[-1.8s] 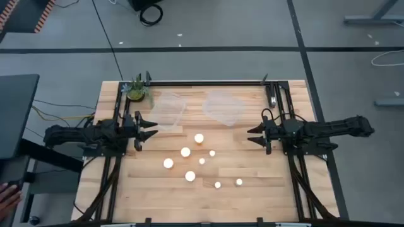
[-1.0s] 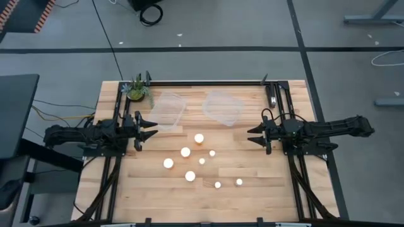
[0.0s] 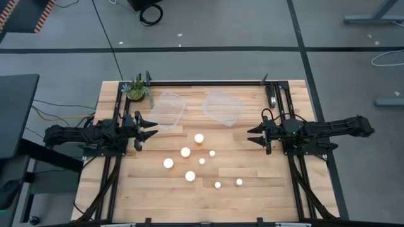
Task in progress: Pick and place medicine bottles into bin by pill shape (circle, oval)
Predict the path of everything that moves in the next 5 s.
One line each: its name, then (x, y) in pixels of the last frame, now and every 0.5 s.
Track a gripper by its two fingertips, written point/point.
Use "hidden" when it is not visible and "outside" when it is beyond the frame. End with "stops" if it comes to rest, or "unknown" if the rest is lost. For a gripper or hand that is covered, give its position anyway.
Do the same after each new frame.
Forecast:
robot's right gripper: (248, 138)/(247, 132) (248, 138)/(247, 132) (248, 138)/(247, 132) (247, 138)/(247, 131) (249, 124)/(249, 118) (244, 127)/(245, 122) (233, 133)/(235, 126) (223, 142)/(223, 134) (218, 151)/(218, 141) (214, 158)/(213, 146) (213, 162)/(211, 151)

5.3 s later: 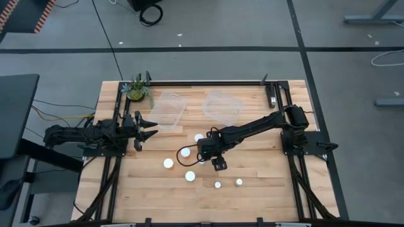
robot's right gripper: (213, 161)/(211, 150) (213, 159)/(211, 152) (213, 153)/(212, 148) (211, 138)/(211, 133) (211, 118)/(211, 112) (212, 109)/(213, 104) (211, 101)/(213, 97) (215, 103)/(216, 99) (216, 102)/(219, 97) (214, 105)/(216, 100) (206, 125)/(206, 118)

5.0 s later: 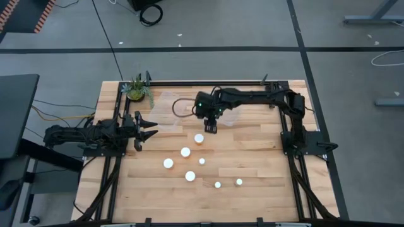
robot's right gripper: (206, 125)/(206, 118) (201, 151)/(199, 144) (201, 162)/(199, 155) (200, 165)/(197, 158) (201, 168)/(198, 161) (202, 167)/(200, 162) (205, 156)/(203, 151) (208, 136)/(208, 131) (208, 111)/(208, 106) (208, 105)/(210, 100) (209, 110)/(211, 106)

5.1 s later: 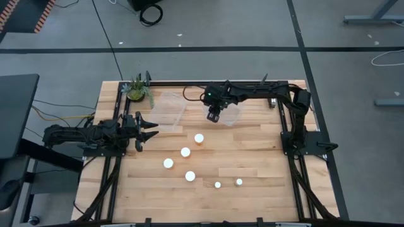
robot's right gripper: (210, 111)/(211, 107) (210, 112)/(212, 108) (210, 112)/(212, 107) (204, 114)/(205, 108) (201, 151)/(200, 144) (209, 182)/(206, 174) (213, 190)/(210, 180) (219, 189)/(216, 178) (218, 189)/(215, 180) (217, 185)/(215, 179) (217, 155)/(217, 149)

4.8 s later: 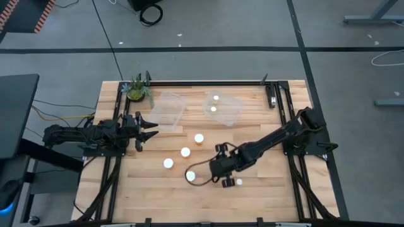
robot's right gripper: (216, 171)/(215, 165) (220, 132)/(221, 127) (229, 113)/(231, 108) (230, 110)/(232, 106) stops

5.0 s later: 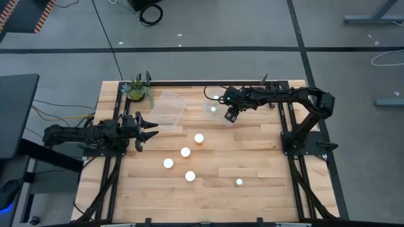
robot's right gripper: (231, 110)/(235, 104) (229, 109)/(234, 103) (217, 124)/(219, 117) (216, 145)/(216, 137) (224, 166)/(222, 157) (230, 179)/(227, 170) (234, 184)/(231, 173) (237, 183)/(235, 171) (238, 187)/(235, 176) (241, 187)/(238, 176) (240, 186)/(238, 178)

